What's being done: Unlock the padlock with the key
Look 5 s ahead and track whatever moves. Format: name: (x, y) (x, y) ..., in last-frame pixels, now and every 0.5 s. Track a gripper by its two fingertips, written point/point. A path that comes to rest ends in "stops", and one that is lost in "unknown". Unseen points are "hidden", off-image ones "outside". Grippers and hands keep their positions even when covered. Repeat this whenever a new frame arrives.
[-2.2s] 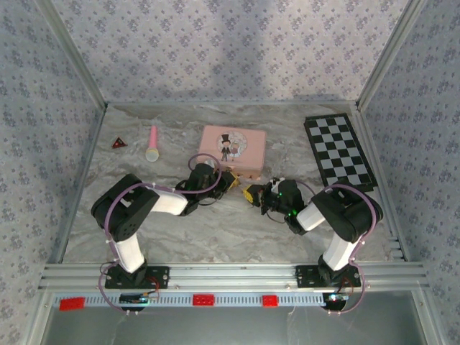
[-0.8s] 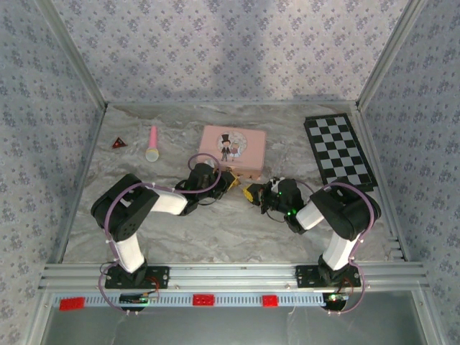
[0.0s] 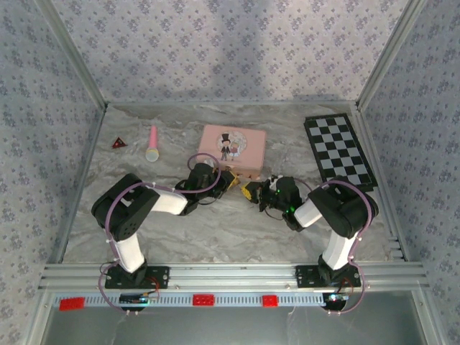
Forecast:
small silver key: (241, 186) (239, 183) (238, 180) (239, 179) (239, 181) (238, 186) (234, 187) (231, 189) stops
robot's left gripper: (234, 178)/(235, 177) (235, 177)/(236, 176) (234, 175)/(235, 174) (235, 173)/(235, 172) (236, 177)/(237, 176) (233, 178)/(234, 176) (230, 179)/(231, 178) (225, 181)/(226, 180) stops
robot's right gripper: (243, 187)/(243, 187) (242, 184)/(242, 184) (240, 181)/(240, 181) (242, 179)/(242, 179) (247, 170)/(247, 181) (259, 171)/(263, 179) (254, 180)/(266, 176) (239, 197)/(248, 186) (233, 196)/(239, 187) (232, 194)/(236, 188) (231, 196)/(235, 191)

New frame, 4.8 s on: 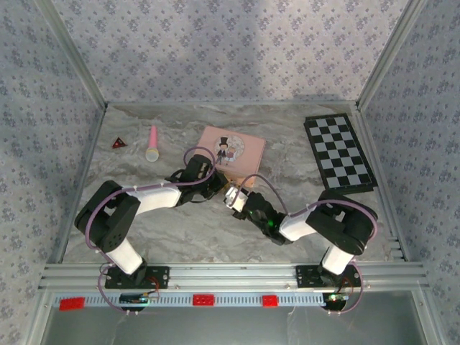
brass padlock: (226, 182) (226, 182) (226, 182) (226, 183) (226, 183) (228, 183) (229, 184) (230, 184) (230, 184) (232, 183) (238, 185)
small silver key: (230, 190) (230, 190) (230, 190) (231, 191) (231, 191) (233, 191) (235, 191) (237, 191) (238, 190) (241, 188) (247, 192)
robot's left gripper: (226, 183)/(227, 182) (226, 183)/(227, 182) (226, 183)/(227, 182) (226, 183)/(227, 182) (226, 183)/(227, 182) (227, 182)/(228, 181) (226, 184)/(230, 180) (210, 176)/(219, 168) (185, 152)/(199, 144) (193, 156)/(206, 150) (201, 162)/(214, 157)
robot's right gripper: (230, 195)/(234, 189) (231, 194)/(235, 190) (230, 192)/(234, 189) (231, 191)/(233, 189) (231, 190)/(232, 190) (232, 190)/(233, 190) (234, 192)/(235, 192) (236, 192)/(236, 192) (237, 192)/(237, 192) (241, 189)/(241, 189) (247, 192)/(247, 192)

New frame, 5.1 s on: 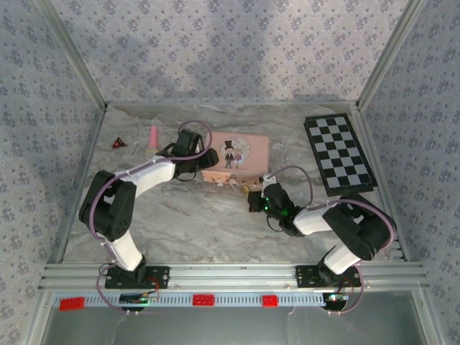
pink case with cartoon couple: (236, 158) (240, 160) (241, 160) (241, 160) (242, 160) (242, 159) (243, 159) (245, 158) (249, 157) stops
brass padlock: (239, 186) (247, 188) (248, 188) (249, 188) (246, 188) (245, 188) (247, 189) (250, 189) (256, 187) (261, 183) (266, 178)
small silver key: (249, 193) (254, 197) (254, 196) (254, 197) (250, 198) (249, 198) (251, 201) (252, 201) (253, 198) (255, 193) (260, 188)
robot's left gripper: (203, 164)/(215, 159) (207, 169)/(219, 163) (208, 170)/(220, 163) (209, 171)/(220, 163) (209, 171)/(221, 163) (210, 171)/(221, 163) (210, 172)/(220, 163) (214, 176)/(225, 167) (222, 180)/(233, 171) (225, 180)/(236, 172) (227, 181)/(237, 172)
robot's right gripper: (250, 193)/(250, 193) (252, 200)/(252, 200) (254, 187)/(262, 186) (249, 192)/(255, 190) (246, 188)/(252, 185) (247, 186)/(250, 184) (247, 186)/(247, 186) (251, 185)/(252, 185) (258, 182)/(258, 182) (263, 179)/(263, 179) (269, 175)/(269, 175)

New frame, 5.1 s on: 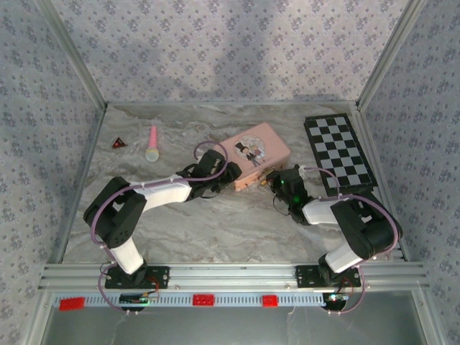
brass padlock: (267, 178) (273, 173) (282, 175) (288, 191) (289, 200) (292, 206) (297, 209) (297, 207) stops
small silver key: (261, 187) (266, 181) (277, 185) (286, 202) (288, 211) (292, 219) (297, 222) (297, 220) (296, 218) stops
robot's left gripper: (227, 181)/(238, 172) (227, 181)/(237, 172) (221, 176)/(233, 168) (210, 172)/(225, 167) (181, 177)/(201, 175) (156, 182)/(181, 176) (144, 185)/(168, 176) (144, 187)/(167, 177) (144, 187)/(167, 177) (140, 189)/(163, 178) (126, 178)/(151, 165)
robot's right gripper: (270, 174)/(270, 174) (276, 170)/(276, 170) (285, 171)/(285, 171) (294, 185)/(294, 185) (288, 193)/(289, 193) (293, 205)/(293, 205) (299, 208)/(299, 208) (298, 204)/(299, 204) (297, 201)/(297, 201) (294, 198)/(300, 199) (303, 179)/(315, 180)

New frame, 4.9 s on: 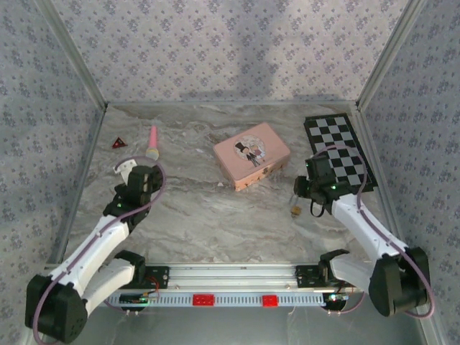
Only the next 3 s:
robot's left gripper: (129, 183)/(153, 170) (116, 173)/(142, 165) (124, 172)/(149, 168) stops
robot's right gripper: (299, 185)/(307, 187) (318, 167)/(341, 170) (321, 167)/(343, 172) (313, 167)/(335, 169) (311, 165)/(332, 166) (311, 163)/(336, 166) (312, 163)/(336, 166)

